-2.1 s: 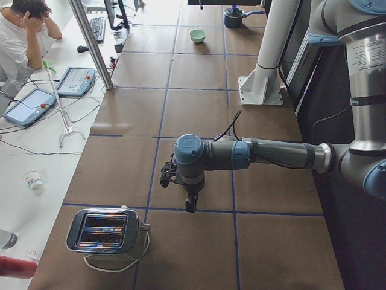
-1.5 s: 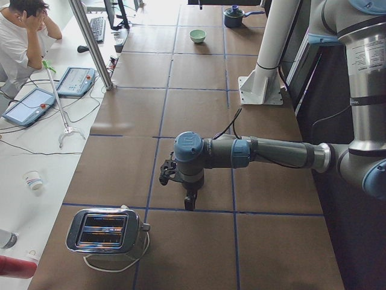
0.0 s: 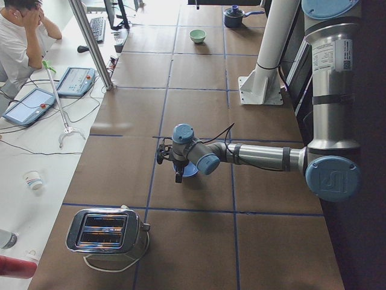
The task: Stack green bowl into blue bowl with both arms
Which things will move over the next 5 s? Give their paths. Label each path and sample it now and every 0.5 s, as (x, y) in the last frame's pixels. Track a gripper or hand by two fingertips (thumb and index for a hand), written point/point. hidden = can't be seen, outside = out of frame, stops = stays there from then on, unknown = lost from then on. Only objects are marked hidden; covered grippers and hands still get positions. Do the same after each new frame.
blue bowl: (186, 167) (185, 164) (184, 159) (186, 125) (187, 91) (189, 86) stops
hand on the left: (16, 12)/(30, 11) (15, 12)/(29, 11) (15, 12)/(29, 11) (28, 13)/(36, 12) (40, 14)/(42, 13) (40, 13)/(42, 12) (38, 13)/(39, 12) (34, 12)/(38, 12) (29, 12)/(38, 14) (24, 11)/(36, 14) (19, 11)/(30, 11)
robot's left gripper: (179, 181)/(182, 164) (183, 180)/(184, 168) (184, 169)/(184, 168) (178, 129)/(178, 128) (189, 96)/(189, 95) (192, 91)/(192, 90) (192, 93)/(192, 89) (179, 111)/(181, 100) (156, 155)/(164, 141) (157, 201)/(167, 181) (160, 204)/(170, 183)
robot's right gripper: (196, 10)/(194, 5) (196, 10)/(195, 5) (196, 10)/(195, 5) (196, 10)/(195, 5) (196, 10)/(195, 5) (196, 10)/(195, 5) (194, 9)/(192, 5) (190, 11)/(189, 6) (188, 17)/(188, 12) (190, 23)/(190, 19) (193, 30)/(194, 27)

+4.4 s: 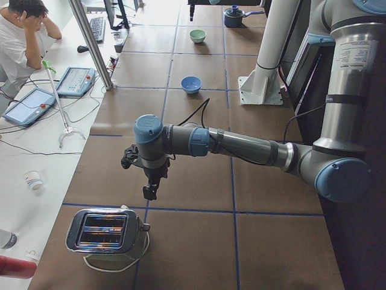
green bowl: (198, 36) (198, 36) (198, 36) (195, 40) (189, 47) (184, 55) (191, 78) (193, 83) stops
hand on the left: (25, 11)/(37, 15) (20, 11)/(31, 11) (15, 11)/(25, 7) (13, 11)/(22, 5) stops
hand on the right: (41, 11)/(42, 13) (38, 9)/(37, 9) (35, 7)/(32, 5) (33, 6)/(29, 2) (33, 6)/(29, 2) (33, 6)/(29, 2) (34, 6)/(30, 2) (34, 7)/(31, 3) (33, 6)/(30, 3) stops
robot's left gripper: (155, 199)/(165, 179) (160, 204)/(170, 183) (160, 204)/(170, 183) (161, 205)/(170, 184) (162, 204)/(169, 182) (162, 202)/(168, 181) (163, 201)/(169, 180) (163, 202)/(169, 180) stops
robot's right gripper: (189, 21)/(190, 17) (193, 29)/(193, 26) (195, 33)/(196, 31) (195, 33)/(195, 33) (186, 36)/(186, 36) (185, 50)/(185, 50) (193, 72)/(193, 72) (195, 77)/(195, 76) (194, 77)/(195, 76) (185, 71)/(189, 66) (171, 44)/(174, 38)

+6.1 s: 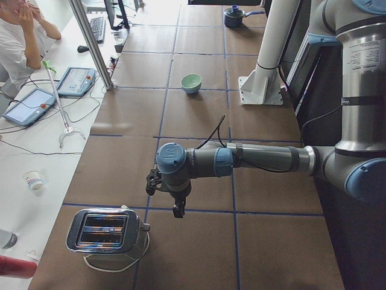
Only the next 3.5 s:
hand on the left: (16, 11)/(21, 4) (18, 11)/(22, 3) (18, 10)/(22, 3) (22, 11)/(26, 5) (30, 13)/(34, 9) (38, 15)/(41, 12) (26, 15)/(29, 12) (15, 15)/(17, 13)
hand on the right: (31, 7)/(26, 2) (31, 7)/(25, 2) (31, 7)/(25, 3) (34, 9)/(29, 4) (39, 11)/(36, 7) (44, 13)/(43, 10) (39, 18)/(36, 17) (34, 23)/(30, 24)

